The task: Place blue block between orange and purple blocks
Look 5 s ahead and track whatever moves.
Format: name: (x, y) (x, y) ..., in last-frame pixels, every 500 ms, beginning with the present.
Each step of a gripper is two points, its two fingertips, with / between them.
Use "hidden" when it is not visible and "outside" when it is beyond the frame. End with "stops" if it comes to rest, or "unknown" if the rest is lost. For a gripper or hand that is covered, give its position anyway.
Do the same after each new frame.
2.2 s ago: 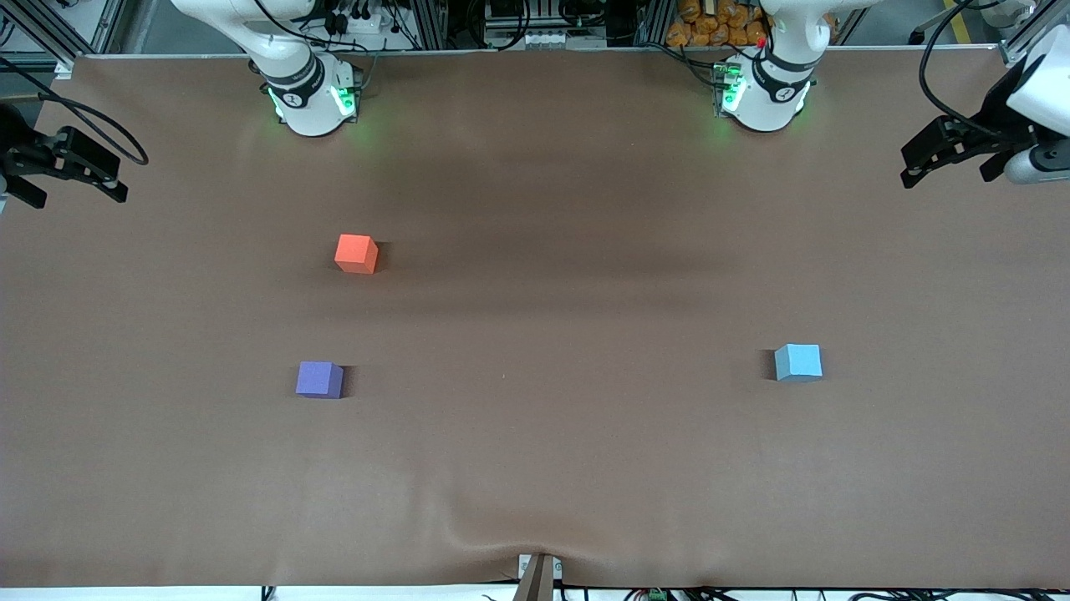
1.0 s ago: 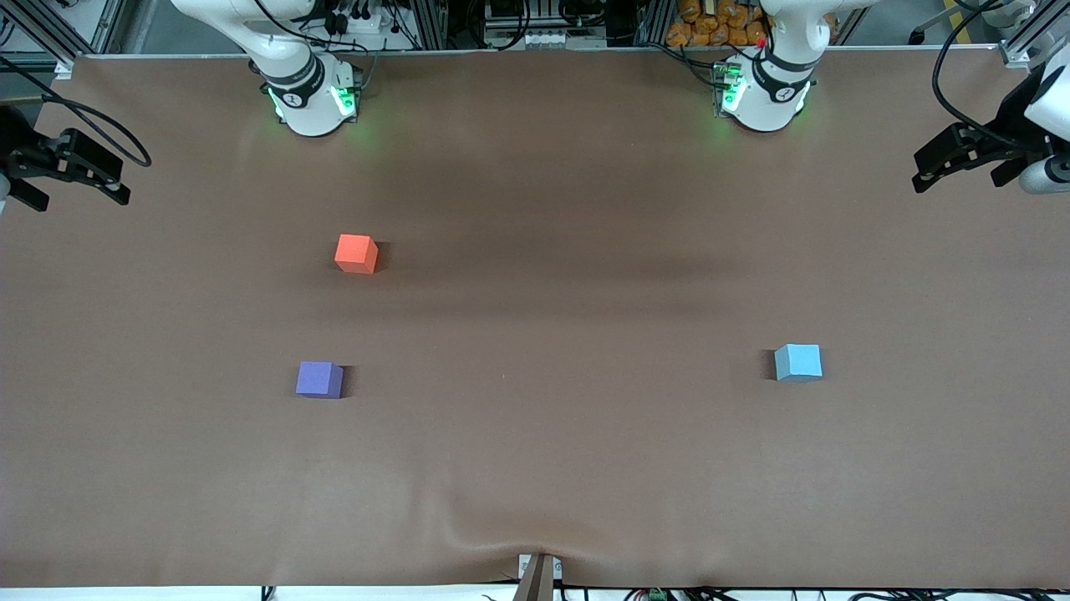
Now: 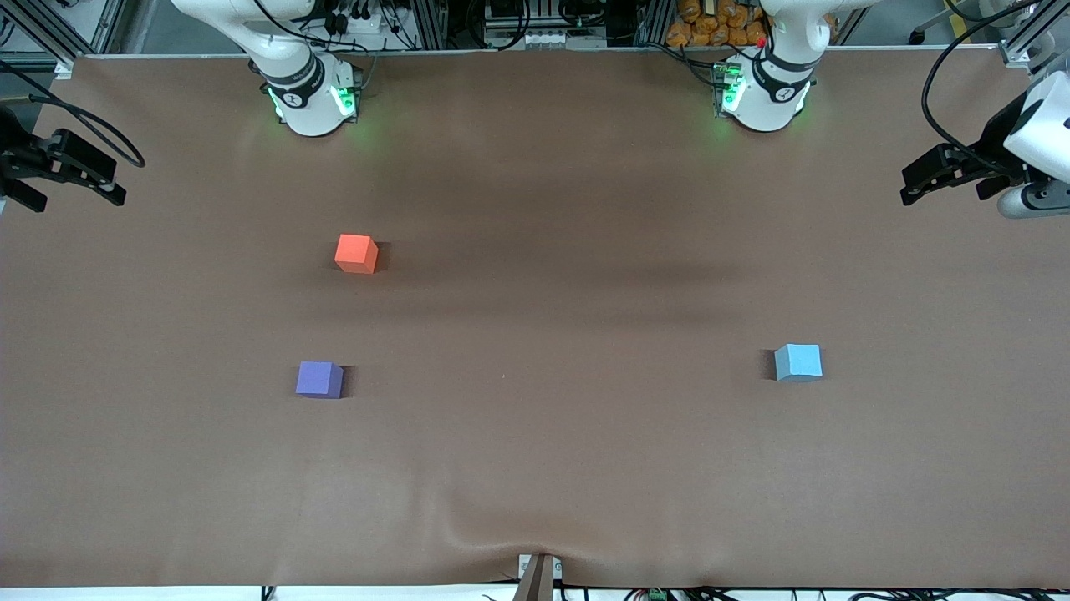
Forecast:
robot's left gripper: (907, 200)/(975, 194) (891, 229)/(956, 224) (883, 255)/(944, 249) (865, 277)/(922, 272) (856, 300)/(909, 294) (851, 316)/(903, 310) (844, 329)/(894, 323) (835, 353)/(883, 348) (812, 368)/(859, 365) (800, 381)/(846, 378) (770, 388)/(814, 385)

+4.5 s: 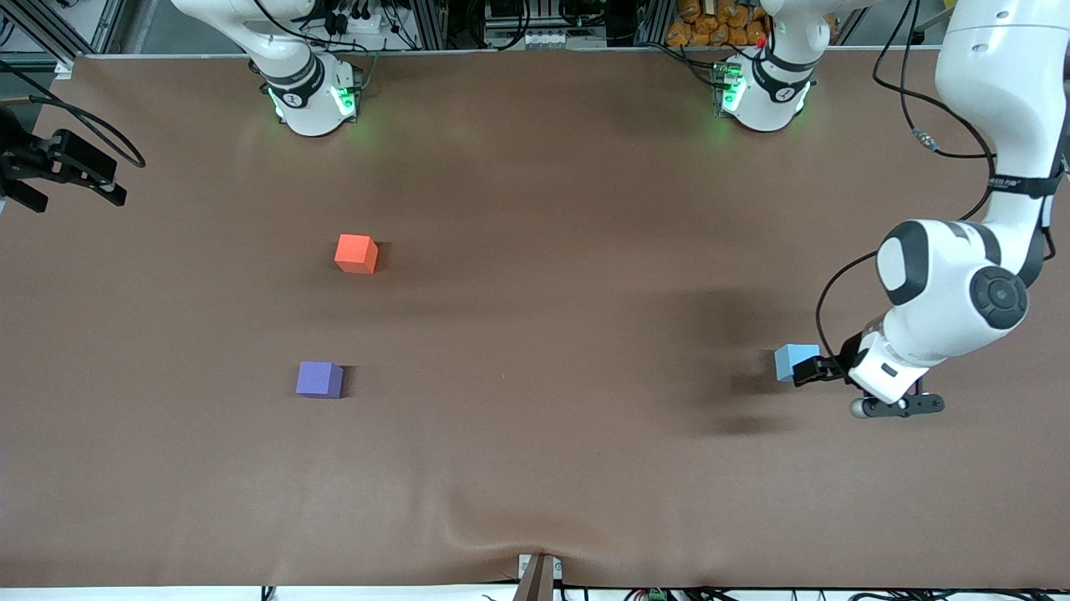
light blue block: (799, 362) (799, 362) (799, 362) (799, 362) (797, 362) (796, 362) (787, 362) (721, 356) hidden hidden hidden
robot's left gripper: (799, 382)/(844, 378) (769, 388)/(813, 385) (786, 386)/(831, 385) (788, 377)/(832, 377) (784, 372)/(829, 372) (779, 364)/(823, 364) (782, 362)/(809, 362) (713, 357)/(738, 353) (555, 324)/(580, 320) (486, 307)/(510, 305) (473, 308)/(515, 306)

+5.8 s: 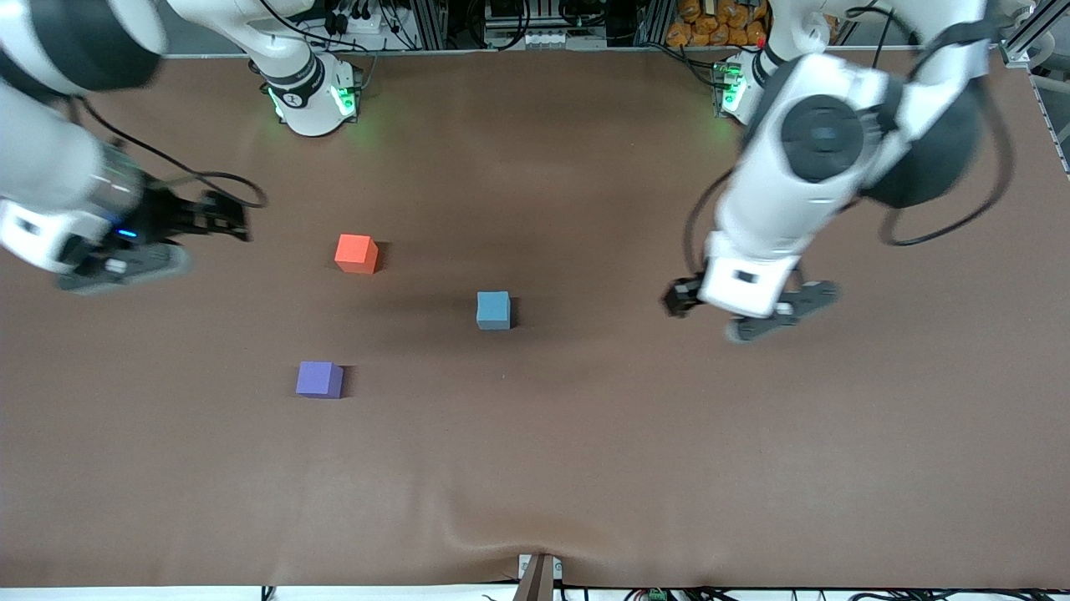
light blue block: (493, 311) (493, 311) (493, 311) hidden hidden (351, 299) (331, 304) (330, 311) (336, 312) stops
robot's left gripper: (679, 311)/(734, 286) (841, 291)/(907, 277) (906, 250)/(973, 239) (900, 239)/(966, 229) (899, 239)/(965, 229) (893, 239)/(959, 230) (893, 230)/(960, 221) stops
robot's right gripper: (184, 252)/(246, 236) (349, 305)/(401, 294) (441, 323)/(486, 314) (469, 313)/(512, 305) (475, 318)/(506, 312) (395, 312)/(423, 310) (310, 308)/(336, 309) (310, 316)/(335, 318) (320, 315)/(344, 317) (320, 315)/(348, 317) (299, 307)/(345, 310)

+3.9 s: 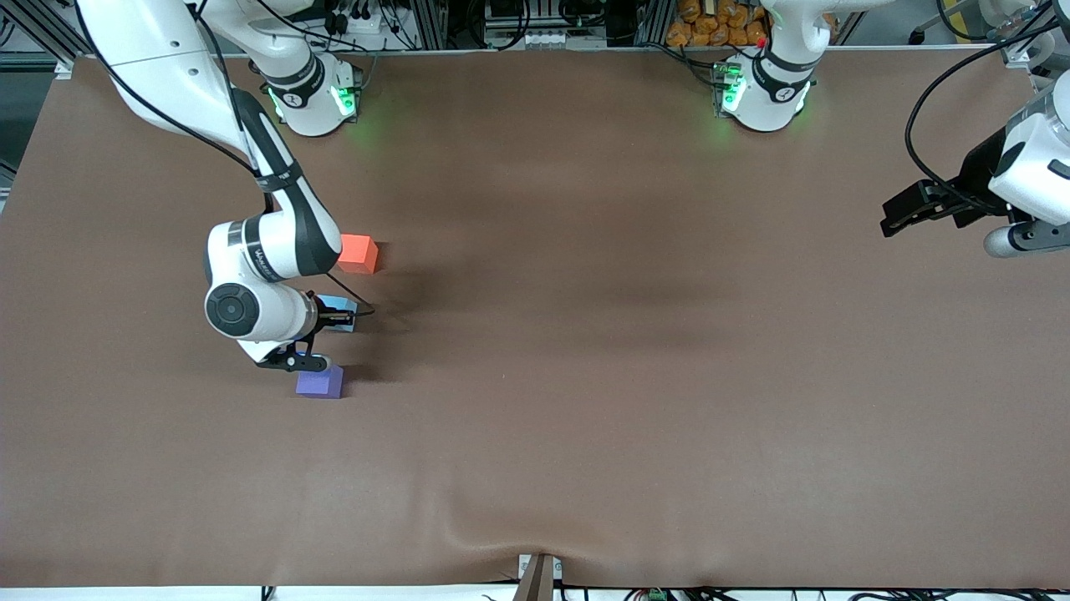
robot's left gripper: (887, 231)/(953, 222) (887, 230)/(952, 221) (886, 231)/(952, 221) (886, 231)/(951, 222) (886, 231)/(951, 222) (885, 231)/(951, 222) (885, 231)/(950, 222) (873, 233)/(937, 224) (863, 238)/(926, 230) (855, 256)/(917, 249) (874, 242)/(939, 236)
robot's right gripper: (318, 316)/(342, 318) (322, 315)/(346, 317) (308, 310)/(352, 312) (230, 318)/(287, 322) (83, 294)/(149, 297) (43, 221)/(114, 229) (45, 190)/(118, 191) (30, 196)/(106, 196) stops

